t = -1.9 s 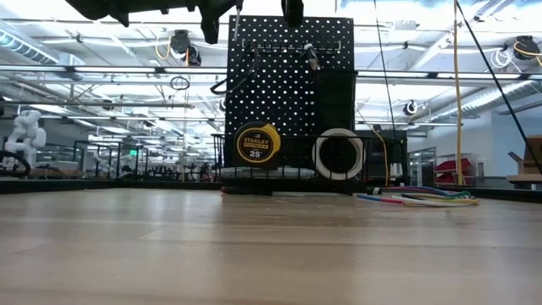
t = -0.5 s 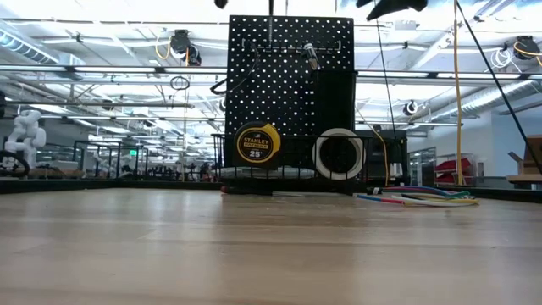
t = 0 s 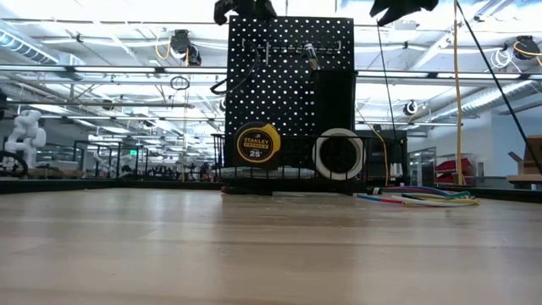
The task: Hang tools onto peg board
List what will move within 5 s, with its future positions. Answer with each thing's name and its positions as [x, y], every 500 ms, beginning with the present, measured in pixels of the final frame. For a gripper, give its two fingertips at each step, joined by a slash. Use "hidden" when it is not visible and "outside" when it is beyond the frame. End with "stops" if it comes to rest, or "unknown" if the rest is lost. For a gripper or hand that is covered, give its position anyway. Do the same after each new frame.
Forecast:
black screwdriver with red cap: [268, 30] [268, 29] [268, 27] [267, 36] [268, 42] [268, 52] [268, 58] stops
robot's left gripper: [272, 17]/[275, 15] [270, 15]/[273, 14] [273, 10]/[276, 9] [270, 17]/[273, 16] [272, 28]/[275, 27] [266, 31]/[276, 29] [262, 18]/[275, 16] outside [119, 32]/[122, 11] outside outside
robot's right gripper: [370, 16]/[379, 24] [370, 17]/[378, 24] [370, 17]/[379, 24] [370, 17]/[378, 24] [370, 17]/[379, 24] [370, 17]/[379, 24] [370, 17]/[378, 24] [357, 3]/[365, 14] [309, 21]/[311, 39] [298, 30]/[300, 50] [302, 25]/[300, 46]

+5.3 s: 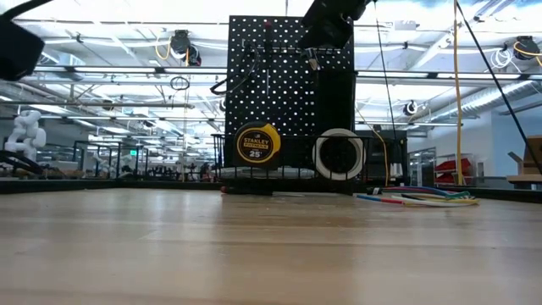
black screwdriver with red cap: hidden hidden hidden [149, 63] [260, 1] [284, 20] [284, 27] [282, 26] [283, 30] [284, 33] [284, 39]
robot's left gripper: outside outside outside [179, 50]/[182, 46] outside [292, 5]/[294, 4] [283, 5]/[285, 4] [285, 9]/[288, 8] [284, 12]/[287, 11] [283, 11]/[286, 10] [287, 20]/[290, 19]
robot's right gripper: [302, 25]/[300, 46] [302, 26]/[300, 46] [305, 31]/[304, 50] [350, 22]/[353, 35] [385, 22]/[391, 31] [387, 27]/[391, 32] [386, 29]/[389, 33] [381, 28]/[386, 31] [376, 23]/[381, 28] [372, 30]/[377, 33] [372, 30]/[376, 34]

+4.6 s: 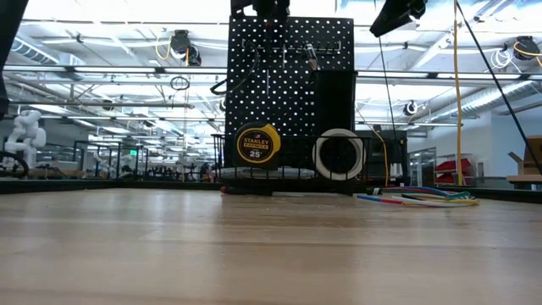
black screwdriver with red cap: [284, 34] [284, 41] [283, 57] stops
robot's left gripper: [285, 13]/[288, 12] [286, 20]/[289, 20] [281, 21]/[293, 19] outside outside outside outside outside outside [116, 141]/outside [120, 278]/outside
robot's right gripper: [371, 32]/[375, 35] [372, 30]/[376, 34] [372, 30]/[376, 34] [372, 31]/[377, 35] [374, 30]/[376, 36] outside/[364, 12] outside outside outside/[414, 6] outside/[463, 43] outside/[475, 66]

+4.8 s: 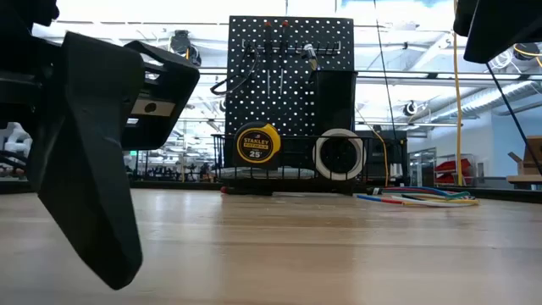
black screwdriver with red cap: hidden hidden [254, 268] [216, 214] [160, 207] [103, 205] [41, 206] [0, 207] hidden hidden hidden
robot's left gripper: [110, 268]/outside outside [182, 207]/[181, 207] [233, 9]/[233, 9] [194, 85]/[194, 85] [151, 148]/[167, 143] [134, 208]/[167, 203] [29, 117]/[75, 118] outside outside outside
robot's right gripper: outside/[470, 57] outside/[481, 67] outside/[504, 74] outside outside outside/[390, 3] [360, 3]/[360, 15] [333, 27]/[332, 43] [314, 63]/[306, 78] [304, 62]/[300, 80] [296, 57]/[296, 77]

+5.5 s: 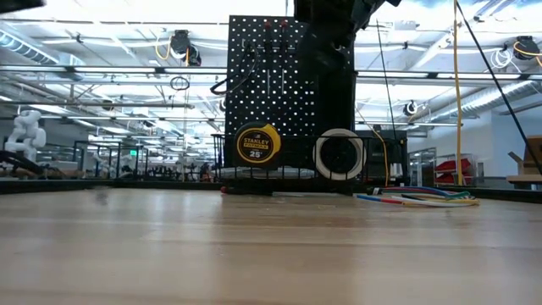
black screwdriver with red cap: [102, 195] [175, 193] [204, 192] [204, 192] [204, 192] [204, 192] [204, 192] [199, 192] [186, 191] [168, 191] [152, 191]
black screwdriver with red cap: [261, 191] [264, 192] [266, 192] [266, 192] [266, 192] [266, 192] [266, 192] [254, 193] [235, 193] [220, 193] [195, 193]
robot's left gripper: outside [98, 19]/[98, 19] [106, 35]/[106, 35] [115, 63]/[115, 63] [116, 69]/[116, 69] [116, 62]/[116, 62] [110, 65]/[110, 65] [110, 65]/[110, 65] [112, 62]/[112, 62] [116, 77]/[116, 77] [117, 79]/[117, 79]
robot's right gripper: [296, 57]/[297, 78] [297, 63]/[299, 81] [337, 108]/[336, 129] [318, 158]/[324, 163] [311, 178]/[311, 178] [305, 176]/[305, 176] [313, 183]/[313, 183] [302, 199]/[302, 199] [266, 200]/[266, 200] [282, 185]/[282, 185] [227, 197]/[227, 197]

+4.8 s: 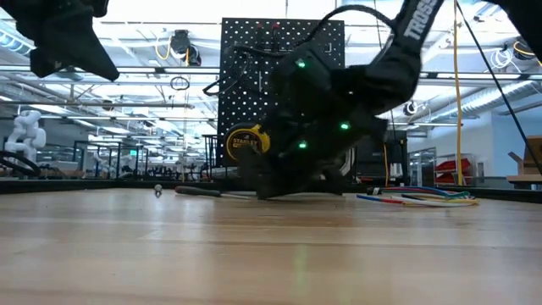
black screwdriver with red cap: [158, 191] [143, 191] [130, 191] [110, 191] [95, 192] [77, 193] [59, 194] [47, 195] [41, 198] [42, 201] [57, 204]
black screwdriver with red cap: [211, 193] [172, 194] [152, 194] [146, 194] [147, 194] [147, 194] [147, 194] [139, 188] [165, 113] [217, 30] hidden
robot's left gripper: [117, 79]/[117, 79] [119, 75]/[119, 75] [118, 134]/[130, 128] [165, 134]/[163, 129] [159, 154]/[143, 156] [151, 185]/[133, 186] [149, 195]/[131, 196] [124, 208]/[122, 208] [155, 118]/[154, 117] [217, 30]/[218, 27] outside
robot's right gripper: [260, 194]/[260, 194] [220, 138]/[220, 138] [283, 42]/[283, 42] [319, 3]/[319, 3] [338, 25]/[338, 25] [346, 34]/[346, 34] [349, 37]/[349, 37] [349, 36]/[349, 36] [345, 31]/[345, 31] outside outside

